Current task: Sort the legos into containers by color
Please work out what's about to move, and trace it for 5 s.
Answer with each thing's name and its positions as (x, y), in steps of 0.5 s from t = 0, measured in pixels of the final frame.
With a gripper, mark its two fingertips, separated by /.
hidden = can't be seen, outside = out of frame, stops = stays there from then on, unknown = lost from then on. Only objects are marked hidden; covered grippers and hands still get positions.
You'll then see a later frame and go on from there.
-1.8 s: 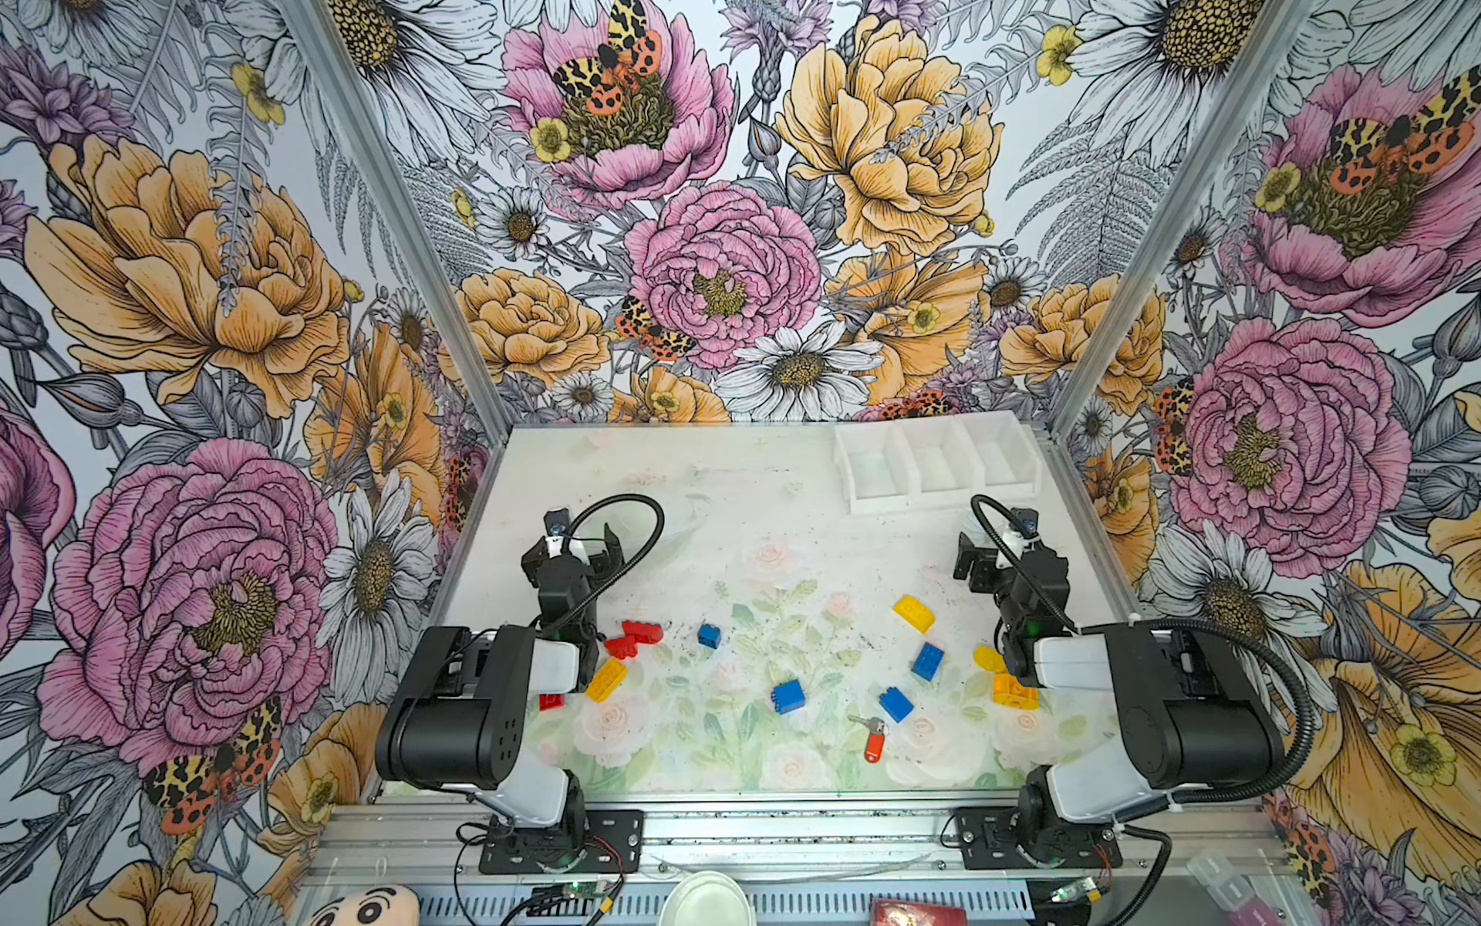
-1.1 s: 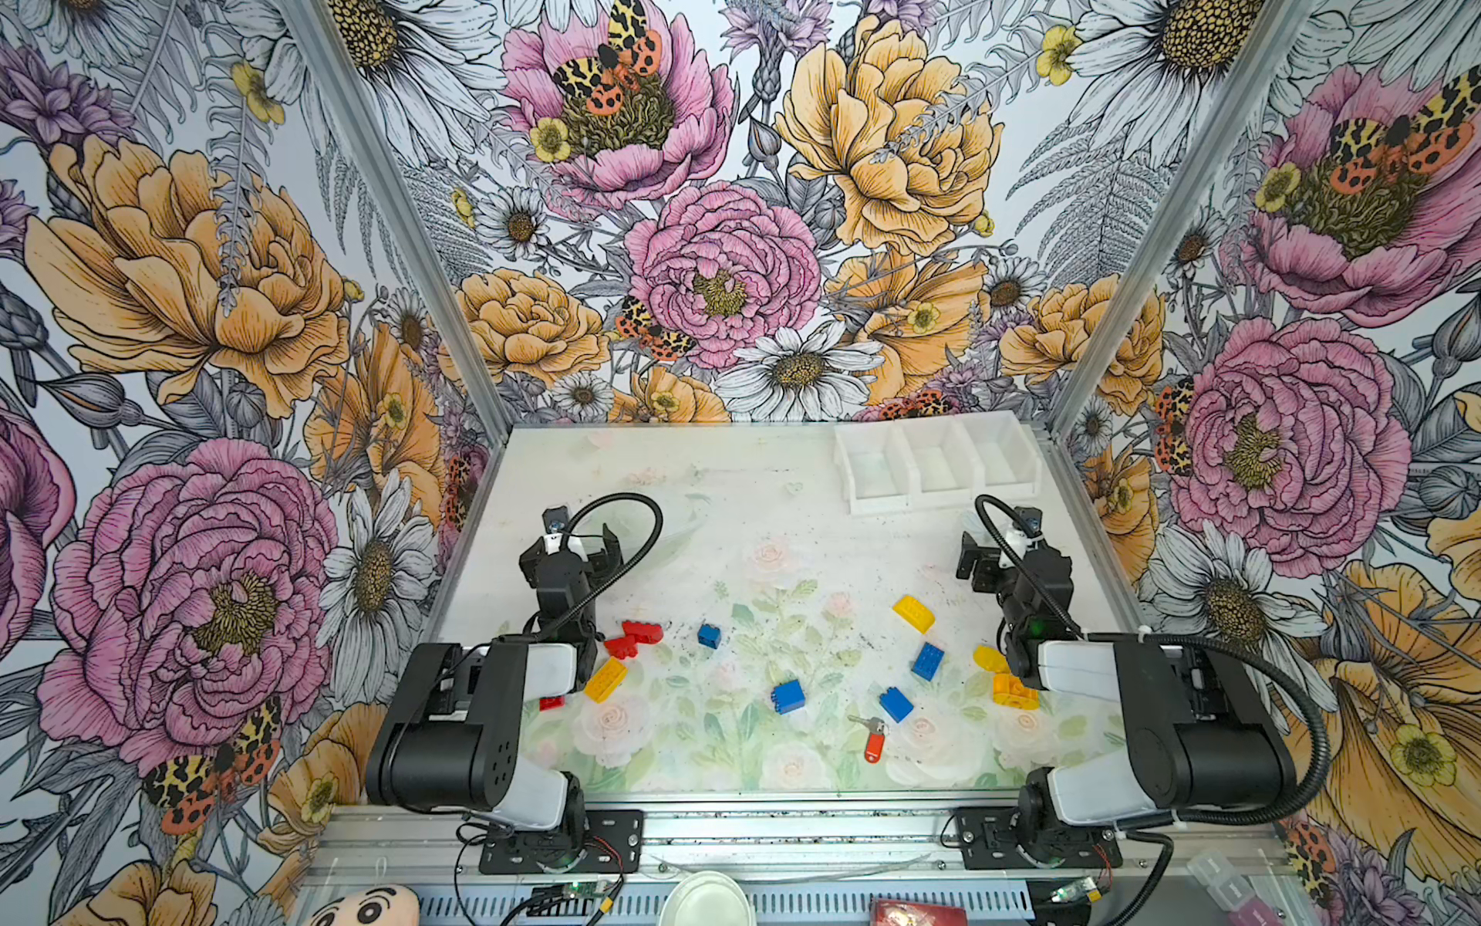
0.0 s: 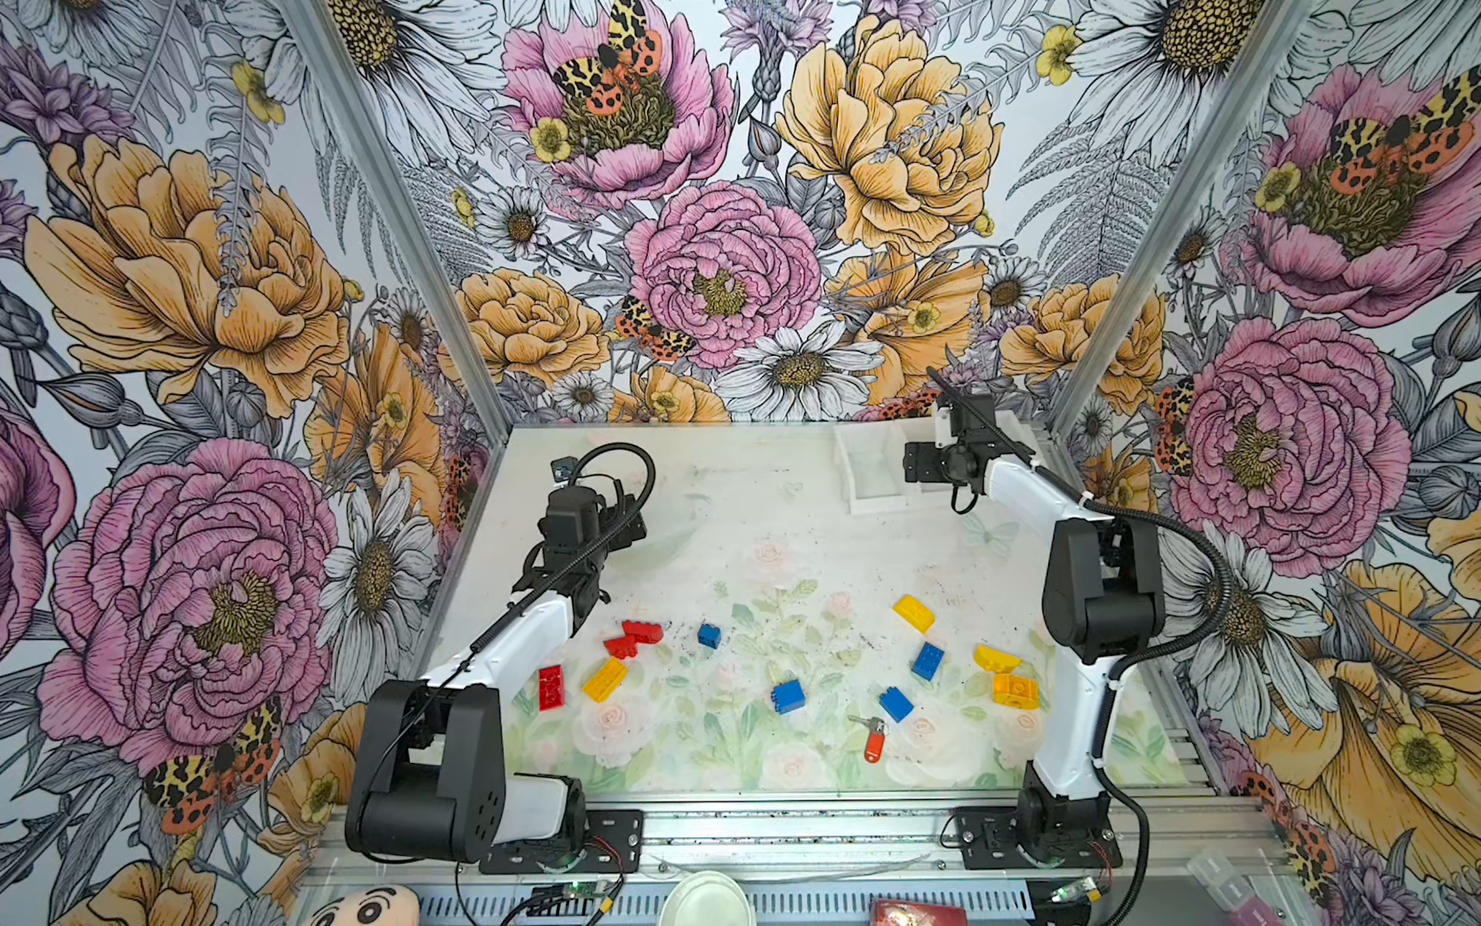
white three-compartment tray: (937, 461) (927, 467) (916, 473) (872, 501) (834, 527) (817, 534) stops
left gripper: (562, 519)/(629, 505) (564, 520)/(632, 506) (567, 521)/(634, 507) (571, 524)/(639, 510) (567, 527)/(637, 513) (567, 532)/(636, 518) (589, 532)/(656, 521) (600, 534)/(667, 524) stops
right gripper: (912, 472)/(949, 470) (898, 481)/(925, 478) (884, 489)/(900, 487) (838, 522)/(852, 520) (793, 548)/(807, 545) (772, 555)/(788, 552) (790, 556)/(818, 537) (867, 589)/(898, 569) (906, 615)/(938, 594) (900, 620)/(930, 604) (905, 620)/(928, 609)

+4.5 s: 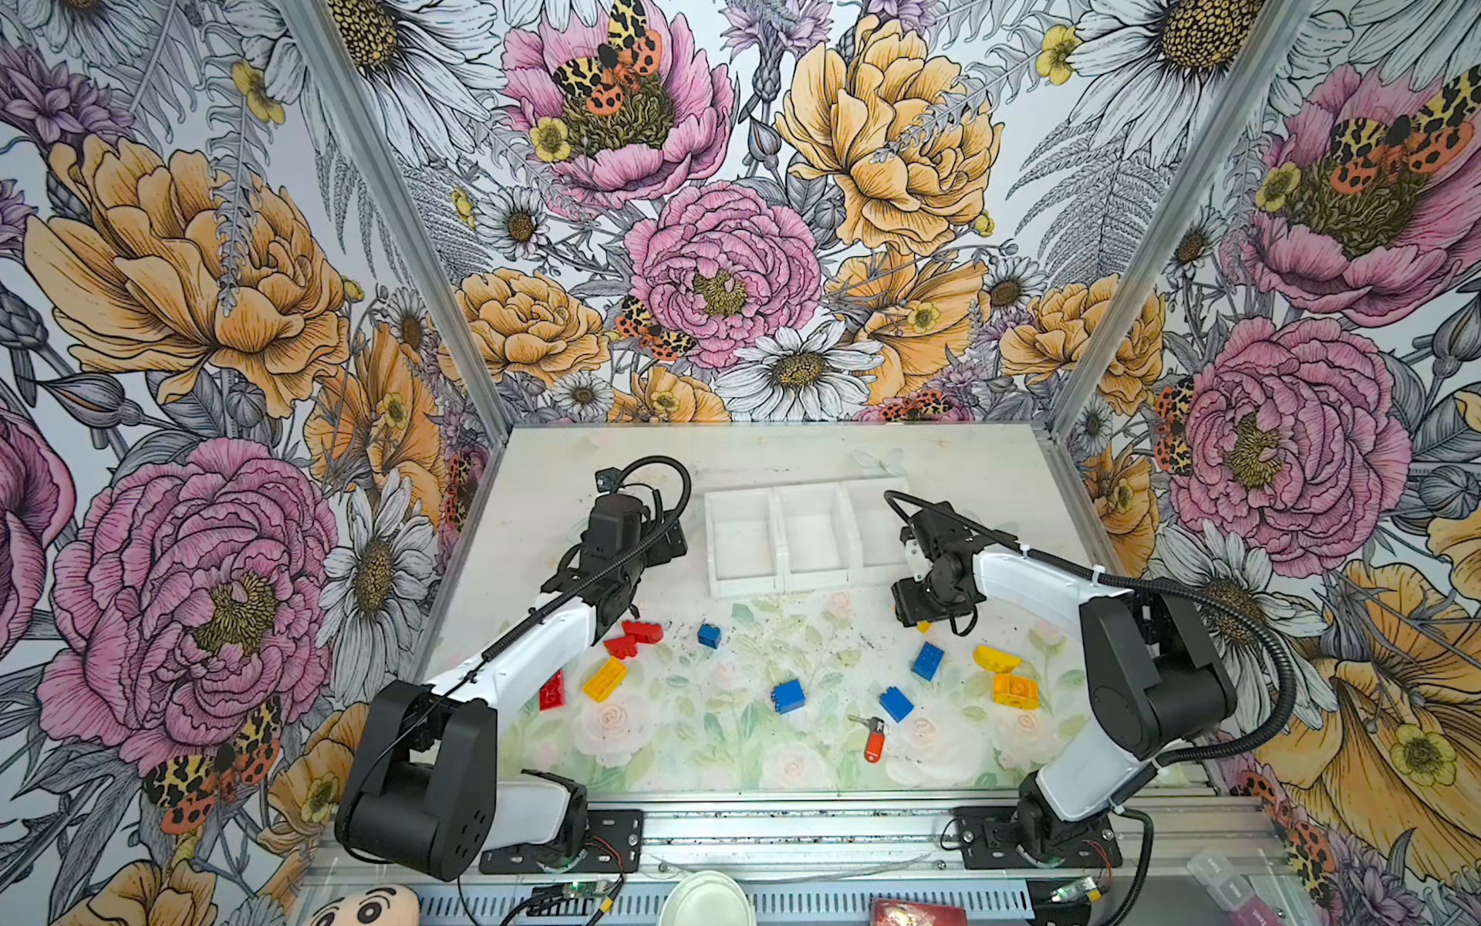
yellow lego brick: (914, 613) (916, 616) hidden (898, 542) (887, 540) (878, 540) stops
right gripper: (900, 620)/(930, 604) (905, 620)/(928, 609) (908, 608)/(931, 597) (897, 563)/(920, 553) (879, 537)/(905, 528) (891, 547)/(923, 545) (945, 591)/(985, 604) (976, 618)/(1020, 644) (981, 630)/(1025, 660) (977, 634)/(1021, 668) (971, 634)/(1015, 671)

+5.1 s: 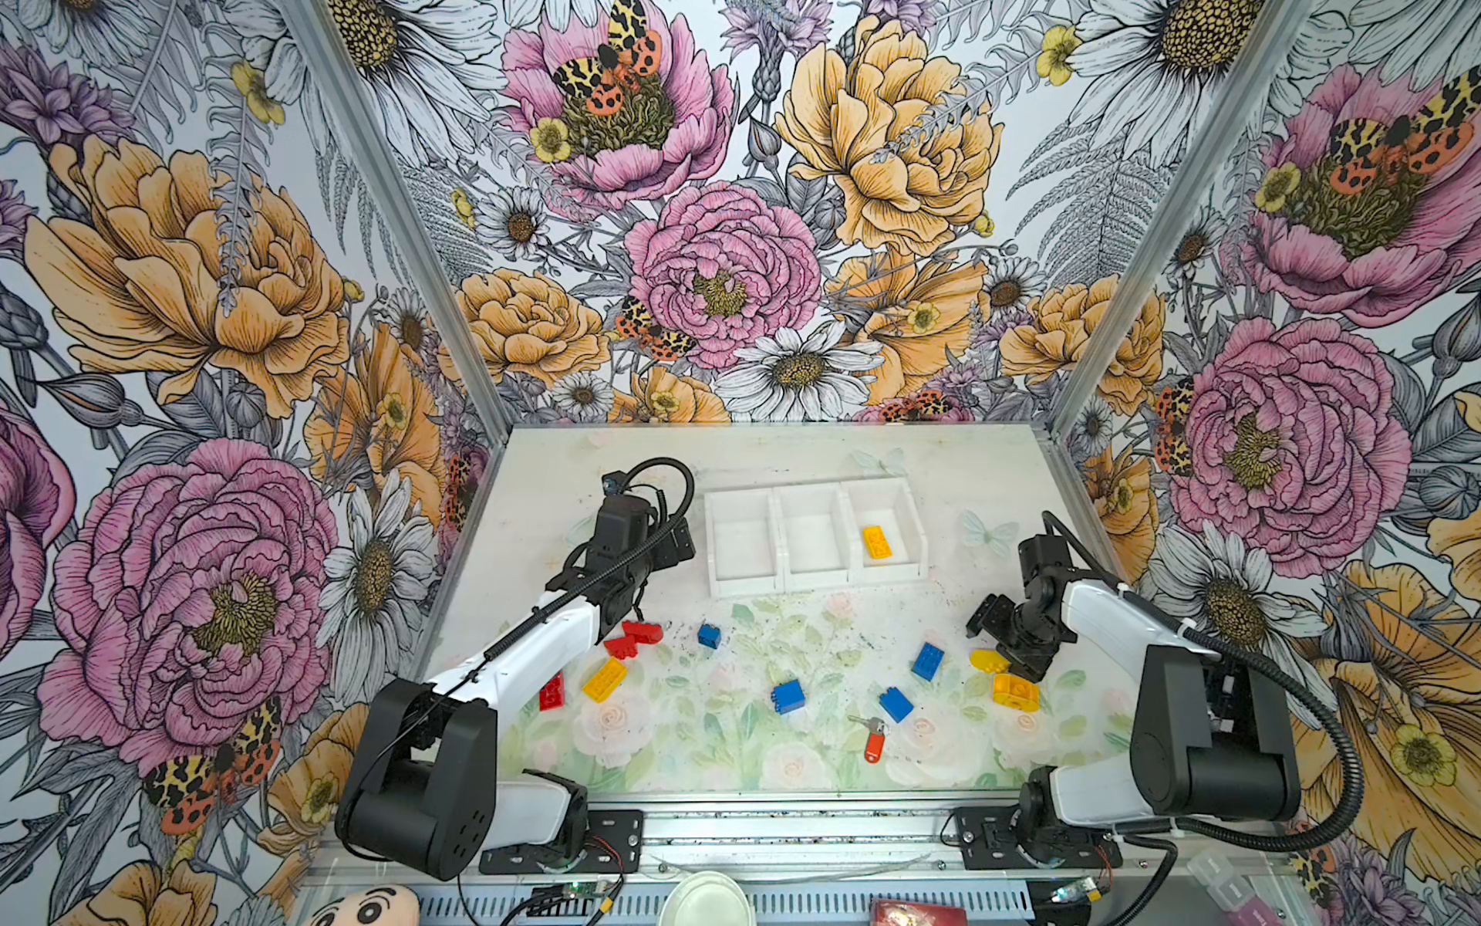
curved yellow lego brick: (990, 662) (981, 660) (974, 662) (961, 625) (916, 544) (891, 521) (894, 527) stops
right gripper: (970, 634)/(1014, 671) (967, 641)/(1000, 669) (970, 648)/(990, 667) (956, 611)/(977, 630) (909, 531)/(931, 542) (877, 509)/(903, 514) (879, 512)/(909, 516) (884, 521)/(926, 526) (921, 566)/(960, 575) (955, 615)/(1001, 635) (974, 640)/(1023, 671)

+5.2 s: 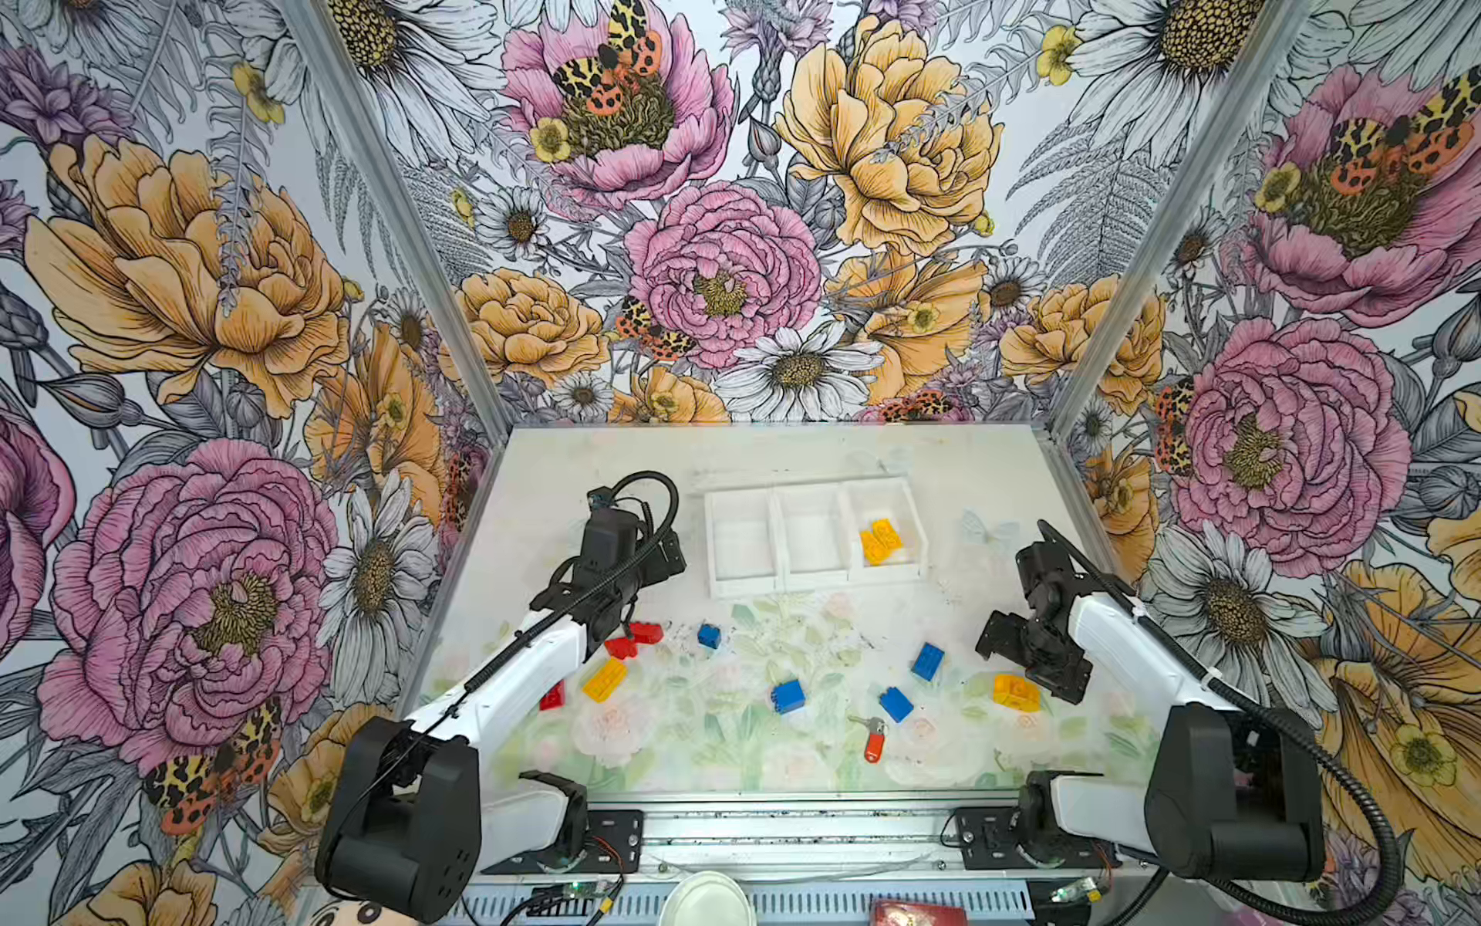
wide yellow lego brick: (1016, 690) (1012, 691) (1009, 692) (1004, 690) (988, 654) (946, 563) (903, 498) (884, 505) (871, 520) stops
left gripper: (604, 553)/(671, 546) (604, 555)/(671, 548) (604, 557)/(671, 550) (603, 558)/(670, 551) (601, 559)/(668, 551) (598, 562)/(666, 553) (597, 567)/(664, 557) (597, 570)/(664, 561) (599, 575)/(666, 567) (629, 593)/(691, 590) (669, 613)/(721, 616)
right gripper: (981, 651)/(1032, 685) (982, 659)/(1030, 692) (983, 668)/(1028, 699) (984, 673)/(1025, 702) (972, 639)/(1008, 665) (930, 551)/(967, 571) (886, 490)/(924, 505) (867, 488)/(911, 501) (857, 490)/(909, 501) (867, 507)/(915, 516) (879, 535)/(921, 538)

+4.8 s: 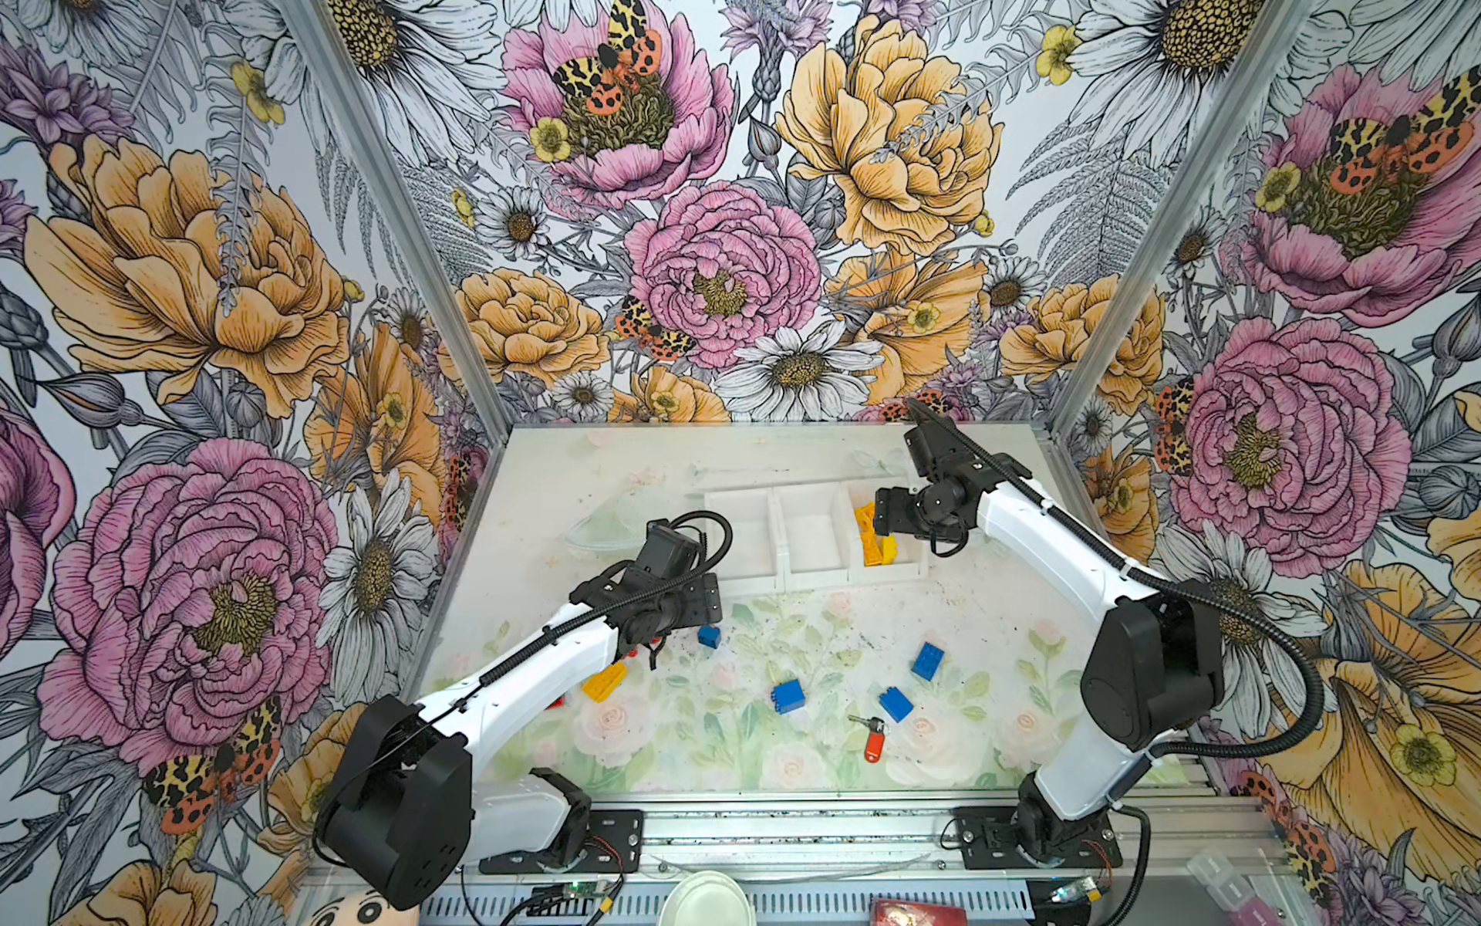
small blue lego brick: (708, 634) (708, 634) hidden hidden hidden hidden hidden (803, 553) hidden (812, 539) (812, 539)
left gripper: (657, 607)/(713, 609) (687, 623)/(734, 627) (692, 627)/(729, 632) (697, 632)/(724, 637) (697, 632)/(722, 637) (729, 616)/(754, 620) (801, 542)/(826, 546) (787, 539)/(826, 544) (794, 535)/(835, 539) (759, 546)/(801, 551) (690, 591)/(730, 576)
right gripper: (877, 523)/(921, 530) (882, 553)/(921, 551) (886, 557)/(923, 552) (891, 560)/(926, 553) (893, 563)/(928, 556) (905, 576)/(935, 560) (921, 586)/(944, 563) stops

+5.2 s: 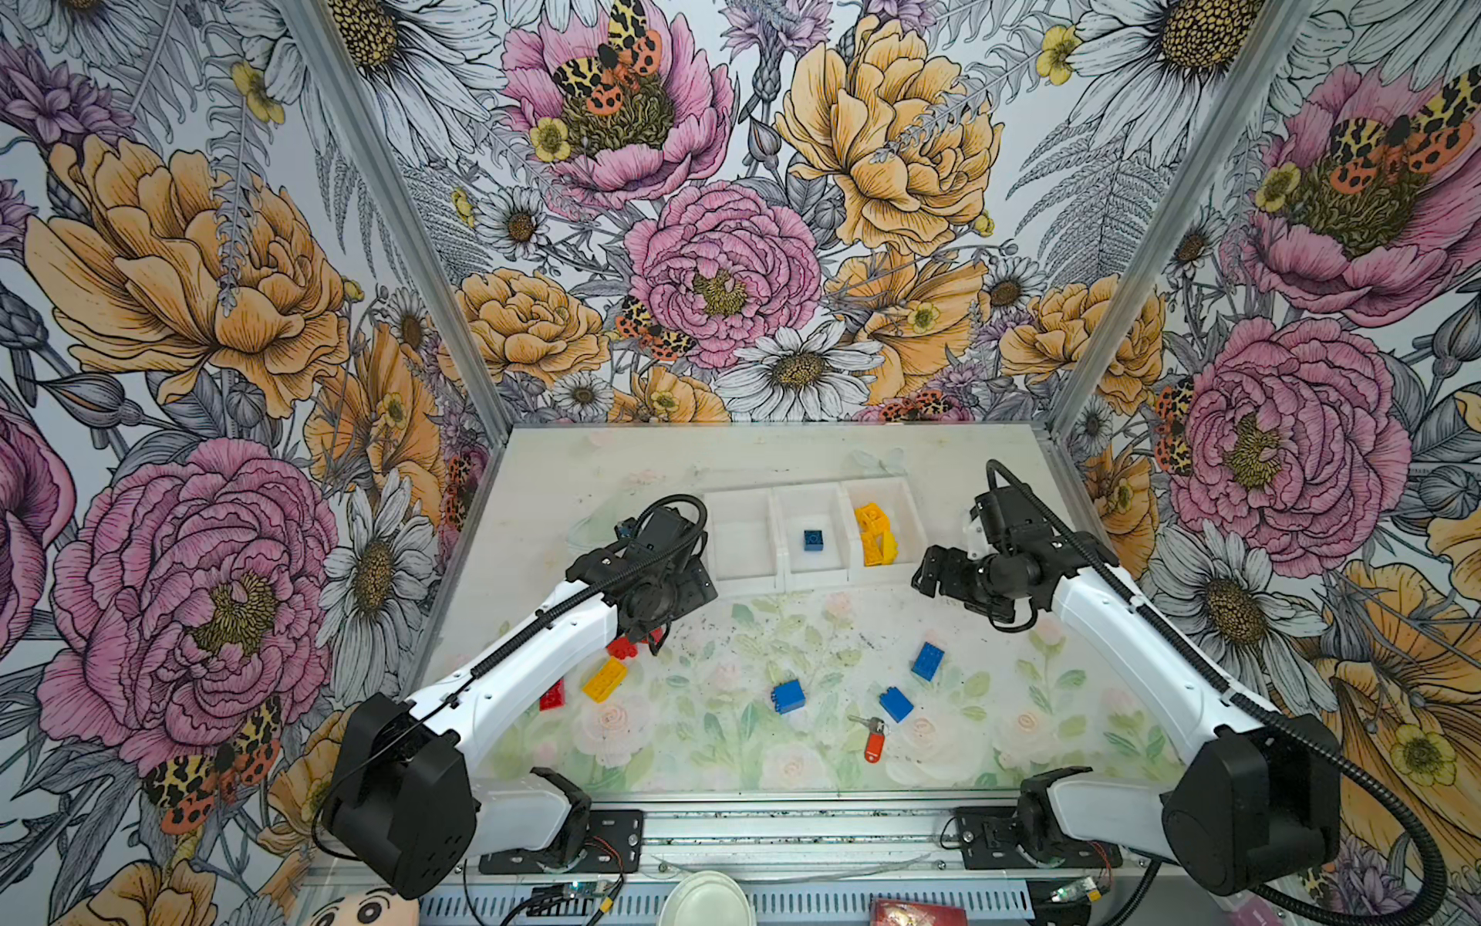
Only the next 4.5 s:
left gripper: (662, 609)/(701, 586) (650, 623)/(686, 598) (638, 635)/(670, 612) (634, 641)/(659, 618) (636, 641)/(654, 622) (643, 639)/(660, 620) (660, 633)/(679, 615) (699, 606)/(720, 592) (729, 569)/(754, 563) (727, 557)/(754, 553)

